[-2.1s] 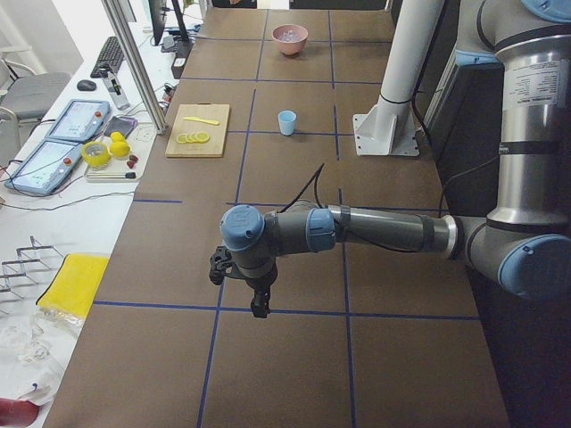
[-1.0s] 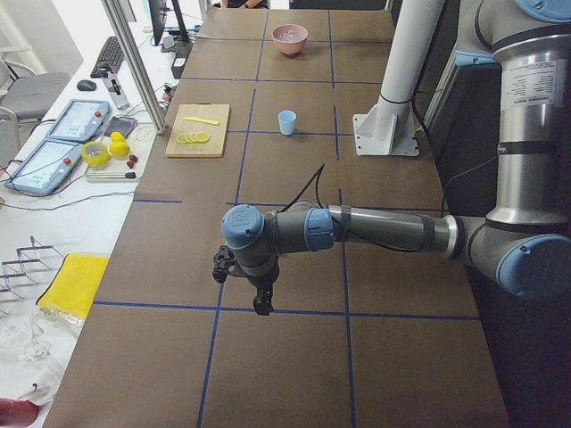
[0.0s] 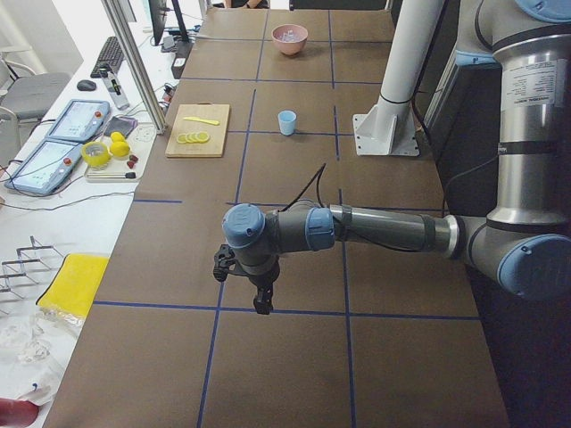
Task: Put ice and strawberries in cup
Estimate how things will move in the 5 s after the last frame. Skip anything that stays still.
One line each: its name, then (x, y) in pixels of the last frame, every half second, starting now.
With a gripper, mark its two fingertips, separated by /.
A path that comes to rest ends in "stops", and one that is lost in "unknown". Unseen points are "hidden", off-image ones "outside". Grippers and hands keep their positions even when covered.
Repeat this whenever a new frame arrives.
robot's right gripper: (291, 13)/(292, 6) (290, 15)/(291, 8) (291, 17)/(291, 10) (291, 18)/(290, 11) (290, 32)/(290, 25) (291, 38)/(292, 31) (292, 40)/(294, 33) (293, 43)/(295, 36) (292, 44)/(295, 37) stops

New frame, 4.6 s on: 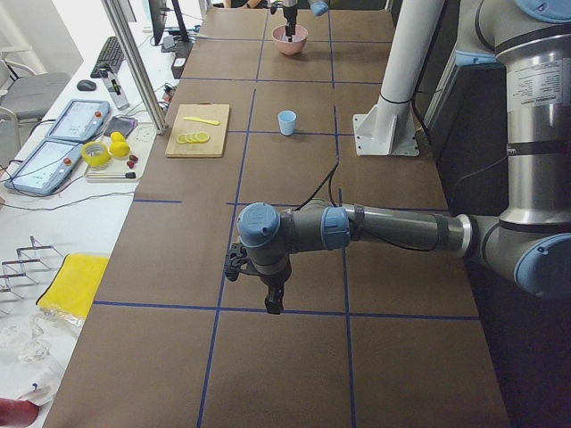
clear ice cube: (289, 38) (289, 38) (289, 38) (288, 35) (288, 33) (288, 47) (289, 75) (288, 91) (286, 103) hidden hidden
robot's left gripper: (280, 308)/(285, 276) (280, 308)/(285, 276) (280, 308)/(285, 276) (282, 309)/(288, 277) (284, 309)/(289, 277) (281, 300)/(287, 269) (277, 292)/(285, 261) (280, 289)/(288, 258) (287, 288)/(294, 257) stops
robot's right gripper: (289, 44)/(292, 38) (288, 44)/(291, 38) (288, 44)/(291, 40) (289, 43)/(290, 41) (288, 38)/(289, 36) (283, 45)/(284, 43) (287, 77)/(289, 76) (289, 100)/(291, 98) (283, 112)/(286, 110) (285, 117)/(288, 114) (284, 119)/(290, 113)

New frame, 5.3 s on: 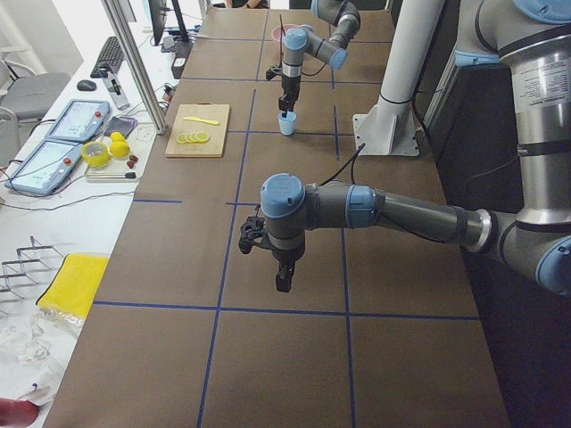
robot's left gripper: (287, 288)/(295, 257) (287, 287)/(295, 256) (288, 287)/(296, 256) (294, 291)/(301, 260) (297, 293)/(303, 262) stops
robot's right gripper: (284, 118)/(289, 113) (283, 96)/(290, 92) (287, 72)/(294, 65) (289, 47)/(291, 38) (295, 29)/(292, 21) (297, 27)/(292, 20) (294, 34)/(290, 27) (292, 37)/(289, 31) (293, 38)/(289, 32) stops

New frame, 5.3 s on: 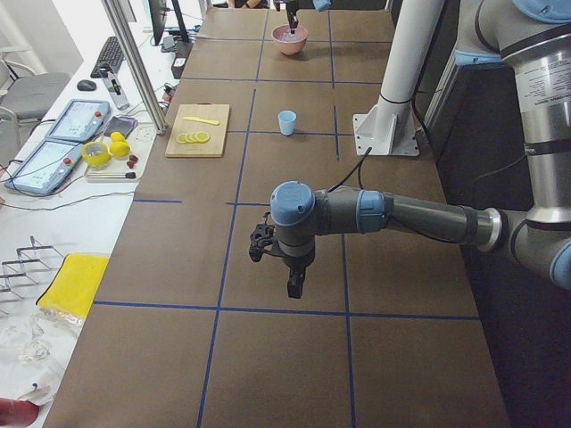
clear ice cube: (293, 33) (293, 27) (292, 39) (292, 63) (291, 86) (287, 106) (287, 114) hidden hidden hidden hidden
robot's right gripper: (292, 35)/(291, 33) (294, 28)/(293, 26) (288, 38)/(288, 37) (288, 61)/(288, 61) (289, 97)/(291, 96) (286, 113)/(287, 111) (286, 118)/(289, 115) (286, 118)/(289, 114) (280, 101)/(286, 97) (278, 72)/(285, 66) (279, 46)/(282, 38)

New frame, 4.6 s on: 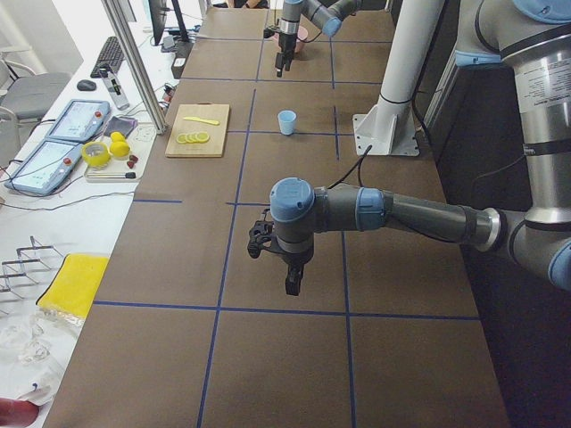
robot's right gripper: (278, 66)/(284, 60) (280, 42)/(282, 35) (282, 35)/(282, 27) (284, 37)/(284, 29) (285, 39)/(285, 31) (287, 42)/(287, 34) (287, 42)/(287, 36) (287, 41)/(287, 38) (285, 38)/(285, 37) (282, 29)/(282, 27) (281, 52)/(282, 51)

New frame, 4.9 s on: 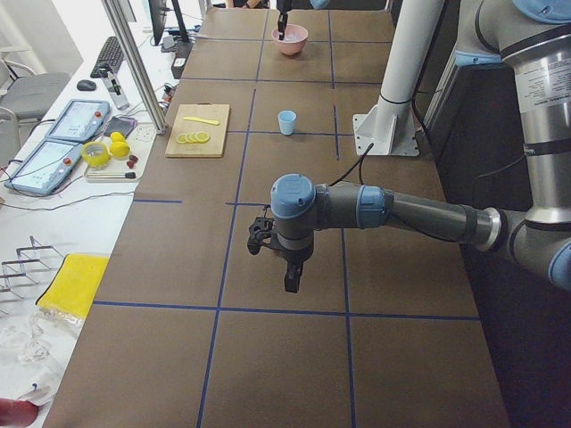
clear ice cube: (281, 37) (286, 67) (290, 96) (291, 111) (289, 112) hidden hidden hidden hidden hidden hidden
robot's left gripper: (295, 288)/(302, 257) (294, 284)/(301, 253) (294, 284)/(302, 253) (294, 284)/(302, 253) (294, 284)/(302, 253) (295, 284)/(302, 253) (294, 284)/(302, 253) (292, 283)/(300, 253) (285, 269)/(291, 240) (274, 252)/(281, 227) (270, 256)/(276, 233)
robot's right gripper: (280, 44)/(281, 43) (287, 87)/(289, 86) (293, 112)/(295, 110) (289, 115)/(291, 114) (287, 116)/(290, 114) (286, 116)/(291, 113) (281, 97)/(289, 93) (278, 59)/(285, 54) (280, 33)/(282, 27) (283, 19)/(282, 12) (285, 11)/(282, 3)

